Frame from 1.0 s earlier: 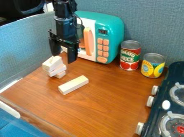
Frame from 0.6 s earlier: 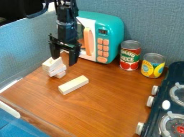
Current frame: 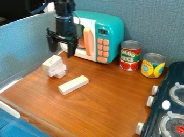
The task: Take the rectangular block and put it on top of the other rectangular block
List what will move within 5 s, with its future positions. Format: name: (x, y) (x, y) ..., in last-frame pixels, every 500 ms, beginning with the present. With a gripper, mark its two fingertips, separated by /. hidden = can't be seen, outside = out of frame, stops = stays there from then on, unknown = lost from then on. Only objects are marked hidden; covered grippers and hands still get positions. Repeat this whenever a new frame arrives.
wooden block with red logo: (52, 63) (52, 63) (52, 63) (52, 63) (52, 63) (52, 62) (52, 61) (52, 59) (55, 51) (61, 51) (66, 60)
black robot gripper: (53, 51)/(70, 57) (38, 54)/(55, 58) (34, 57)/(51, 59) (37, 57)/(54, 60) (40, 61)/(56, 63) (43, 65)/(59, 66) (45, 64)/(59, 66) (47, 62)/(59, 64) (50, 53)/(62, 56) (57, 51)/(68, 56) (62, 61)/(71, 67)

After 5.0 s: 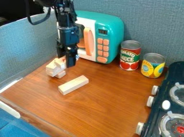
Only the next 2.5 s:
wooden block with red logo: (66, 60) (67, 70) (69, 75) (70, 80) (71, 83) (71, 83)
black robot gripper: (62, 61)/(71, 67) (63, 71)/(71, 77) (64, 75)/(73, 82) (65, 79)/(75, 87) (63, 76)/(74, 84) (57, 65)/(70, 72)

